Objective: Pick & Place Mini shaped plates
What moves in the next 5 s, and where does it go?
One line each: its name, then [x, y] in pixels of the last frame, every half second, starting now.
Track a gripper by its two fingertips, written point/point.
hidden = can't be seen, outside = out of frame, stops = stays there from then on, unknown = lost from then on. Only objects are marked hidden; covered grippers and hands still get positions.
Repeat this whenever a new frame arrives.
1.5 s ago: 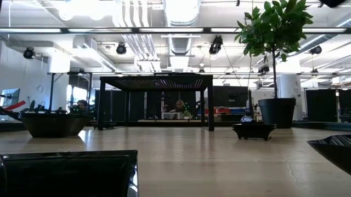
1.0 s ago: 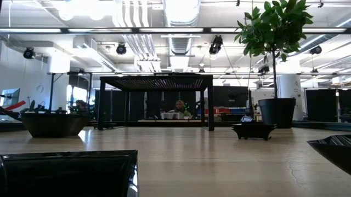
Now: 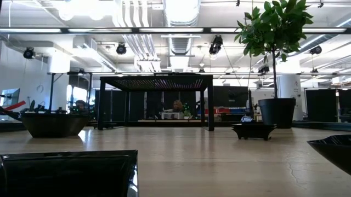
small black angular plate: hidden hidden hidden hidden [261, 7] [238, 14] [236, 16] [234, 17] [233, 18] [232, 18] [229, 20]
robot's left gripper: outside outside outside outside outside outside outside [207, 2]/[213, 3] [210, 10]/[214, 10] [211, 12]/[211, 12] [206, 12]/[206, 12]
robot's right gripper: outside outside outside outside [260, 10]/[260, 10] [245, 14]/[245, 14] [243, 18]/[243, 18] [243, 18]/[243, 18] [243, 18]/[243, 18] [243, 18]/[243, 18] [241, 13]/[243, 13]

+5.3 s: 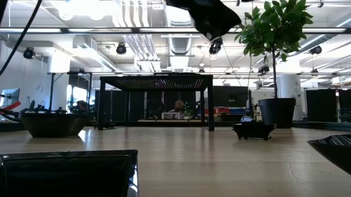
small black angular plate: [215, 20] [167, 30] [116, 56] [88, 78] [66, 97] [65, 103] [65, 109] [65, 114] hidden hidden hidden
large black bowl: [55, 125] [55, 125] [55, 125] [55, 125] [56, 125] [59, 125] [61, 125] stops
robot's left gripper: [196, 12]/[196, 12] [152, 24]/[152, 24] [104, 48]/[104, 48] [68, 63]/[68, 63] [57, 87]/[57, 87] [57, 94]/[57, 94] [53, 98]/[54, 98] [50, 98]/[56, 98] [55, 85]/[61, 84] [93, 60]/[96, 58] [113, 37]/[115, 34]
robot's right gripper: [242, 0]/[245, 1] outside outside outside outside outside outside outside outside outside outside

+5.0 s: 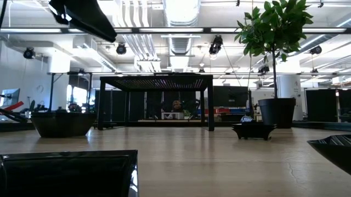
black leaf-shaped plate: [344, 154] [344, 154] [344, 154] [344, 154] [344, 154] [344, 154] hidden hidden [349, 145] [344, 75] [276, 18]
robot's left gripper: [113, 37]/[115, 34] [126, 19]/[126, 16] stops
robot's right gripper: outside [344, 25]/[322, 39] outside outside outside/[347, 121] outside/[339, 129] outside/[339, 134] outside/[348, 167] outside [348, 110]/[348, 110] [244, 28]/[244, 28]

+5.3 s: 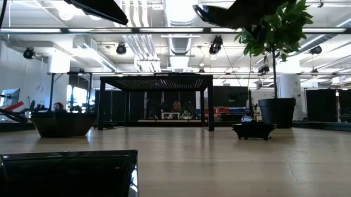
black leaf-shaped plate: [225, 17] [209, 32] [190, 49] [185, 63] [184, 68] [183, 71] [182, 74] stops
robot's left gripper: [125, 20]/[125, 17] [125, 20]/[125, 18] [125, 20]/[125, 18] [125, 20]/[124, 18] [125, 20]/[124, 18] [125, 21]/[124, 18] [125, 21]/[124, 18] [124, 21]/[124, 18] [118, 31]/[118, 29] [114, 30]/[110, 26] [112, 56]/[101, 49]
robot's right gripper: [220, 23]/[220, 23] [208, 38]/[208, 38] [192, 48]/[192, 48] [187, 63]/[187, 63] [187, 67]/[187, 67] [187, 68]/[188, 68] [186, 67]/[188, 68] [189, 45]/[191, 46] [198, 13]/[198, 15] outside outside

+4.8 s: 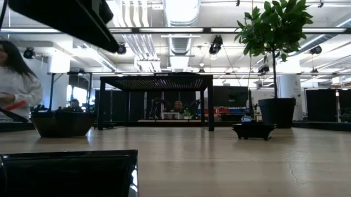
glossy black rectangular plate: [67, 177] [67, 177] [67, 177] [68, 175] [62, 161] [54, 145] [47, 129] [114, 21] [149, 7] [154, 3] [154, 4]
robot's left gripper: [115, 44]/[108, 40] [95, 93]/[78, 84] [88, 131]/[70, 125] [80, 140]/[64, 132] [82, 145]/[66, 137] [74, 174]/[65, 171] [82, 109]/[82, 109] [132, 7]/[132, 7] [148, 6]/[148, 6] outside outside

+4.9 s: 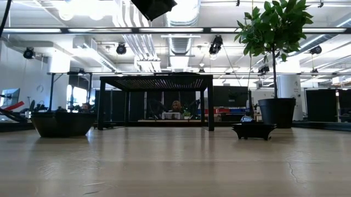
glossy black rectangular plate: [154, 4] [157, 2] [160, 1] [165, 2] [206, 5] [224, 33] [236, 67] [248, 101] [253, 112] [257, 116] [259, 125]
robot's right gripper: outside outside outside outside [204, 4]/[204, 4] [241, 36]/[241, 36] [245, 86]/[245, 86] [253, 107]/[253, 107] [263, 116]/[263, 116] [262, 114]/[262, 115] [262, 96]/[262, 98]

